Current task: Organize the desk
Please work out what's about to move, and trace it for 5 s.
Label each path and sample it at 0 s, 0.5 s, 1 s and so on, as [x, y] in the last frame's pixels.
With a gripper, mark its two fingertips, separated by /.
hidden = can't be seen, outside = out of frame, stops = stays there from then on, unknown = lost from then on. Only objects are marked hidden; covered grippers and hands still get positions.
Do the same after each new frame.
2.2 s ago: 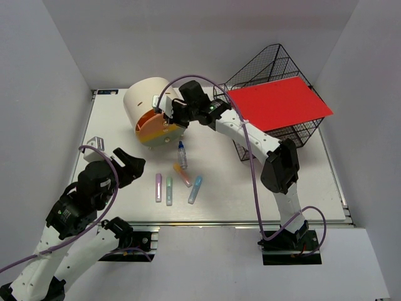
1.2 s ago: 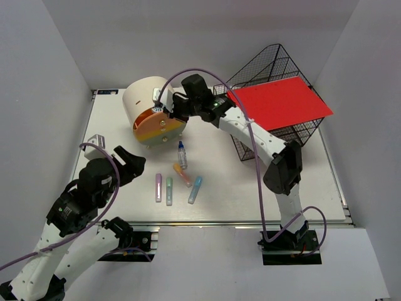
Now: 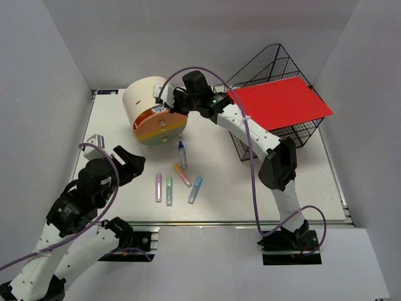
orange arched drawer: [159, 119] [159, 119] [159, 119] [159, 119] [157, 115] [156, 111] stops
robot's left gripper: [129, 165]/[144, 157] [129, 165]/[143, 157] [129, 165]/[144, 158] [129, 165]/[143, 158] [129, 165]/[144, 158] [129, 166]/[144, 158] [136, 161]/[147, 155] [158, 150]/[169, 145] [161, 136]/[172, 131] [159, 131]/[168, 127] [158, 128]/[166, 125]
robot's right gripper: [169, 107]/[169, 107] [165, 107]/[165, 107] [167, 97]/[167, 97] [170, 119]/[170, 119] [168, 117]/[168, 117] [164, 113]/[164, 113] [169, 117]/[169, 117] [203, 116]/[203, 116] [210, 121]/[210, 121] [215, 119]/[215, 119] [218, 119]/[218, 119]

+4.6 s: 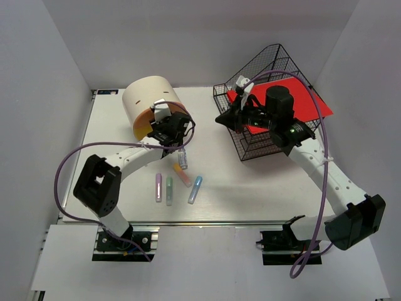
yellow drawer: [159, 125] [159, 125] [160, 127] [163, 130] stops
robot's left gripper: [159, 131]/[168, 127] [159, 127]/[165, 125] [161, 130]/[166, 128] [168, 141]/[172, 139] [165, 142]/[182, 135] [150, 157]/[154, 156] [130, 179]/[145, 173] [128, 181]/[143, 175] [136, 182]/[151, 175] [142, 184]/[155, 178] [147, 187]/[159, 182]
robot's right gripper: [216, 119]/[216, 119] [218, 119]/[218, 119] [219, 119]/[219, 119] [219, 120]/[220, 118] [213, 129]/[217, 123] [212, 177]/[206, 163] [204, 200]/[193, 191] [195, 193]/[186, 186] [192, 193]/[188, 189] [197, 189]/[195, 185] [174, 134]/[172, 129]

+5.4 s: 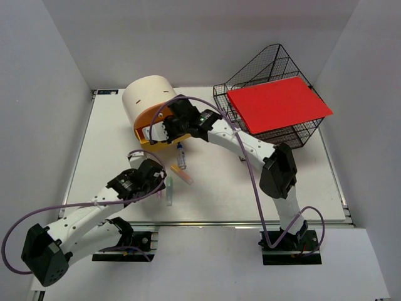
purple highlighter: [159, 187] [160, 186] [160, 185] [162, 181] [168, 164] [178, 133] hidden hidden hidden hidden hidden
robot's left gripper: [147, 189]/[161, 183] [150, 190]/[163, 185] [154, 190]/[163, 187] [156, 187]/[161, 185] [166, 162]/[172, 162] [174, 128]/[178, 132] [164, 115]/[168, 120] [159, 114]/[168, 125] [166, 128]/[168, 129] [155, 182]/[172, 180] [161, 190]/[170, 189]
robot's right gripper: [167, 131]/[165, 126] [166, 130]/[163, 120] [192, 115]/[192, 115] [206, 138]/[206, 138] [212, 140]/[212, 140] [221, 139]/[221, 139] [223, 139]/[223, 139] [224, 139]/[224, 138] [222, 142]/[222, 142] [217, 147]/[217, 146] [217, 146]/[218, 145]

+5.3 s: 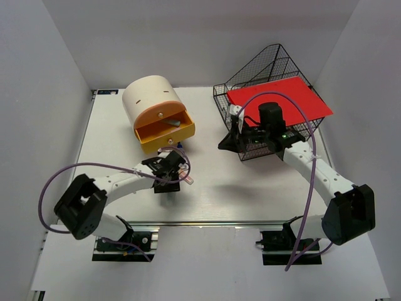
green highlighter: [169, 191] [170, 189] [176, 172] hidden hidden [159, 132] stops
robot's left gripper: [163, 191]/[175, 190] [169, 189]/[176, 189] [176, 174]/[181, 175] [177, 127]/[181, 131] [160, 117]/[163, 121] [158, 111]/[166, 120] [137, 132]/[159, 138] [126, 146]/[149, 149] [126, 146]/[148, 149] [124, 147]/[146, 149] [120, 147]/[143, 149]
robot's right gripper: [218, 146]/[218, 145] [219, 146]/[219, 145] [220, 146]/[220, 144] [220, 146]/[221, 143] [221, 145]/[222, 143] [221, 151]/[222, 144] [193, 179]/[191, 167] [180, 182]/[182, 172] [179, 181]/[183, 171] [178, 179]/[180, 175] [178, 168]/[178, 163]

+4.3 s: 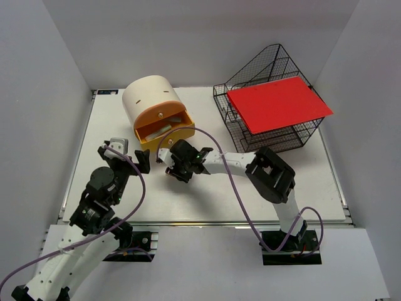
orange highlighter: [180, 176] [180, 179] hidden hidden hidden [169, 130] [169, 130] [169, 130] [169, 130] [168, 130] hidden
robot's left gripper: [125, 146]/[148, 149] [121, 147]/[144, 149] [120, 148]/[142, 149] [120, 148]/[142, 149] [126, 146]/[149, 149] [149, 151]/[166, 154] [169, 166]/[182, 166] [172, 171]/[186, 170] [153, 167]/[172, 167] [141, 177]/[161, 175] [130, 179]/[148, 173]
robot's right gripper: [179, 179]/[181, 174] [183, 185]/[183, 181] [174, 129]/[173, 122] [168, 122]/[167, 116] [168, 124]/[167, 118] [171, 123]/[170, 114] [215, 111]/[216, 110] [222, 120]/[223, 118] [204, 139]/[204, 139] [183, 139]/[183, 139] [177, 131]/[177, 131]

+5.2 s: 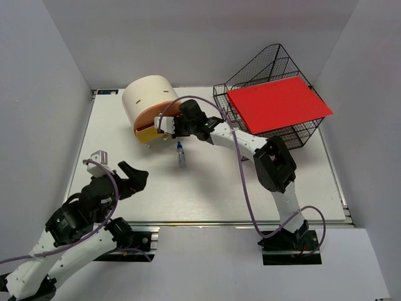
cream rounded drawer organizer: [154, 111] [154, 109] [154, 109] [154, 109] [154, 109] [154, 109] [154, 109] [154, 109] [154, 109] [161, 116] [162, 118]
orange arched drawer: [155, 110] [155, 109] [155, 108] [155, 108] [155, 108] [155, 108] [155, 108] [155, 108] [155, 108] [162, 116] [163, 119]
yellow drawer: [160, 125] [159, 122] [159, 122] [159, 122] [159, 122] [159, 122] [159, 122] [159, 122] [159, 122] [166, 130] [166, 132]
robot's left gripper: [128, 179]/[146, 172] [128, 179]/[144, 171] [153, 161]/[159, 160] [165, 152]/[177, 151] [167, 143]/[176, 143] [163, 139]/[171, 138] [161, 136]/[169, 136] [160, 137]/[166, 137] [162, 138]/[166, 138] [169, 146]/[173, 147] [169, 148]/[173, 148]
robot's right gripper: [175, 127]/[175, 127] [172, 123]/[172, 123] [183, 134]/[188, 115] [202, 114]/[202, 114] [205, 117]/[205, 117] [207, 117]/[207, 117] [210, 116]/[210, 116] [213, 114]/[213, 114] stops

